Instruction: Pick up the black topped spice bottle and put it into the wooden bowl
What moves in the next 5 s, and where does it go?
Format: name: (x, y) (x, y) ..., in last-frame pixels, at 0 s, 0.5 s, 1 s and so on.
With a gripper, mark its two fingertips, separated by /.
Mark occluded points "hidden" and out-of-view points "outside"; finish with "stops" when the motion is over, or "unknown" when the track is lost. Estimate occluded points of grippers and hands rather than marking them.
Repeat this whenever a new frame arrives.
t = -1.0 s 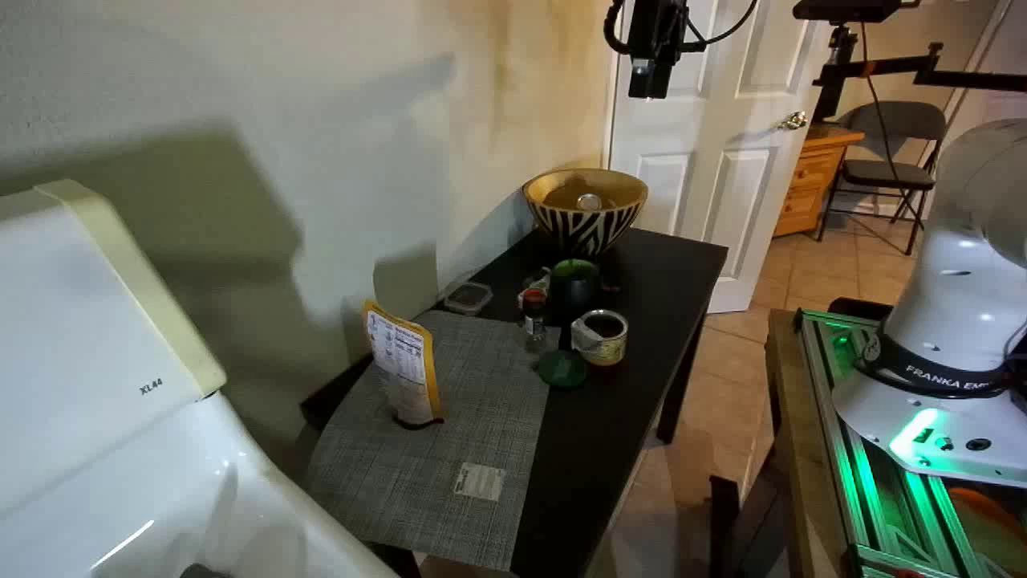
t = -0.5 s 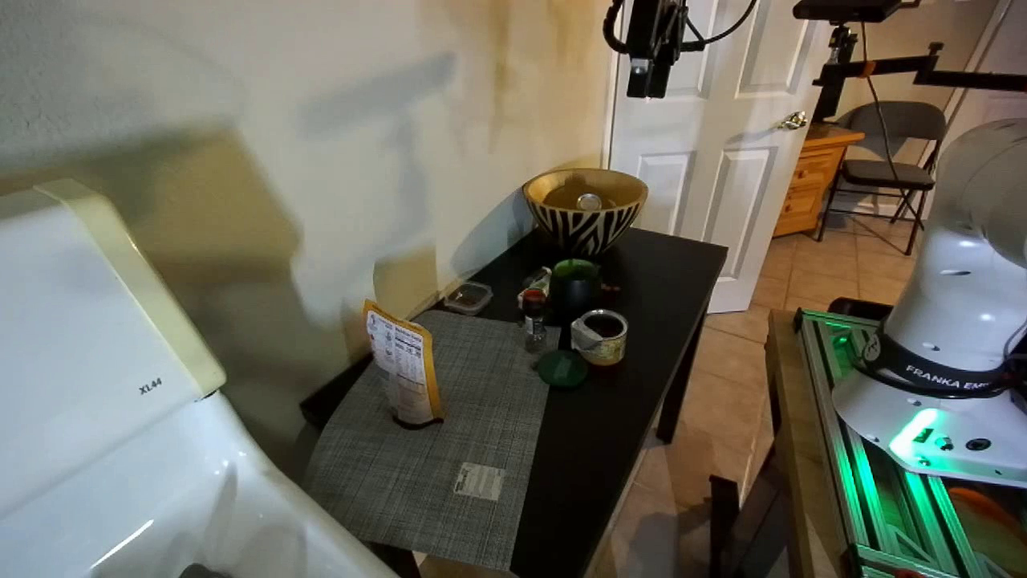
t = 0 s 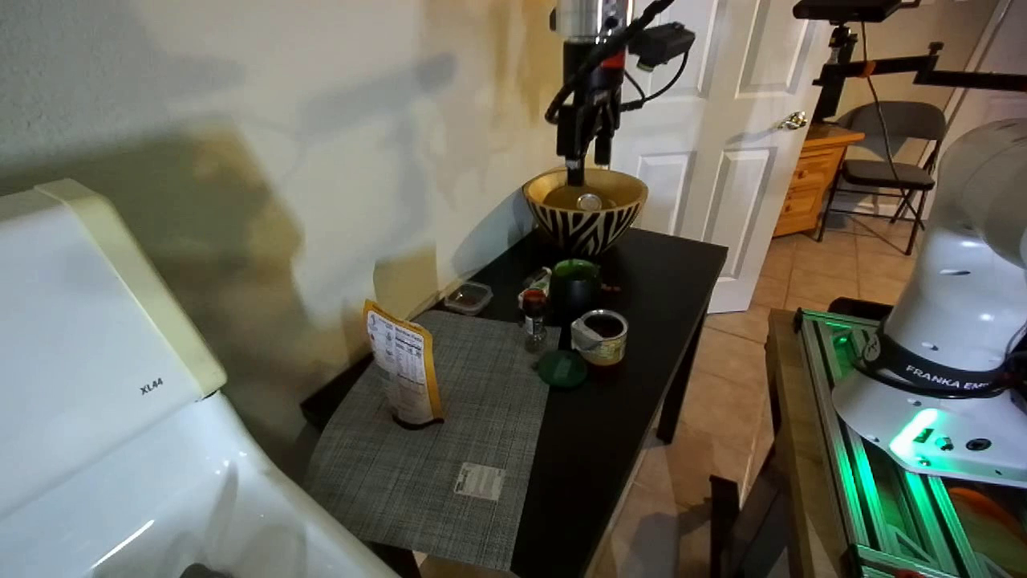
black-topped spice bottle: (534, 321) (534, 321) (534, 321) (534, 321) (534, 321) (534, 321) (534, 321) (536, 317) (562, 247) (587, 178) (655, 162)
gripper: (601, 163)/(578, 183) (584, 209)/(573, 227) (564, 218)/(555, 238) (563, 263)/(557, 290) (564, 269)/(556, 294) (548, 276)/(539, 301) (539, 292)/(532, 315) (538, 304)/(535, 317) (530, 256)/(525, 269) (592, 156)/(581, 165) (669, 141)/(654, 147)

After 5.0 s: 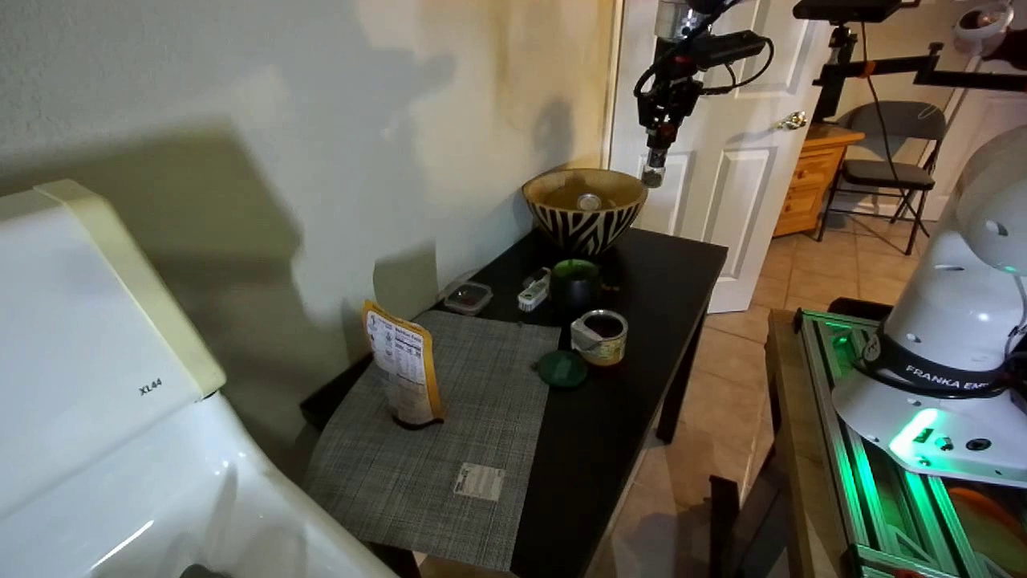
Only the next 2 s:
black-topped spice bottle: (655, 162) (626, 155) (620, 171) (615, 190) (611, 206)
gripper: (669, 141)/(654, 147) (639, 134)/(624, 140) (609, 154)/(595, 160) (616, 183)/(603, 189) (622, 199)/(602, 209)

